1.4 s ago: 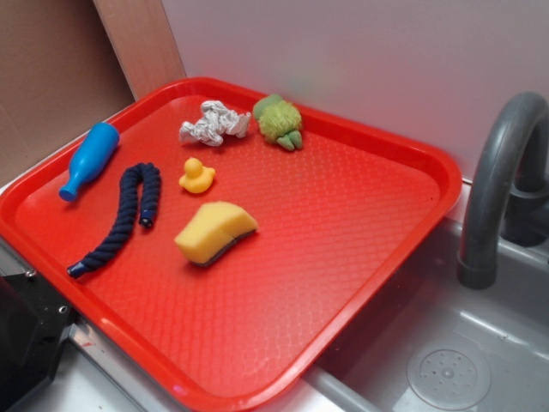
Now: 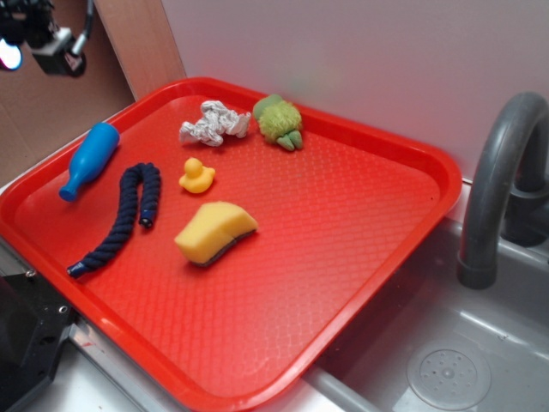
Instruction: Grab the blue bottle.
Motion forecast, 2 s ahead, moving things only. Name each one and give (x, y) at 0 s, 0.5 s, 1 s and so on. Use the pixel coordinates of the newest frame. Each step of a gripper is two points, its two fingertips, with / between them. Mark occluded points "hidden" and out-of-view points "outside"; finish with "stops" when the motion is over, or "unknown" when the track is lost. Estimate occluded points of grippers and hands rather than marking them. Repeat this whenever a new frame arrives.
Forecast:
navy rope: (127, 214) (127, 214) (127, 214) (127, 222) (134, 239)
black robot gripper: (0, 65)/(62, 69) (20, 115)/(85, 114) (54, 154)/(120, 150) (66, 165)/(119, 168) (49, 164)/(101, 178)

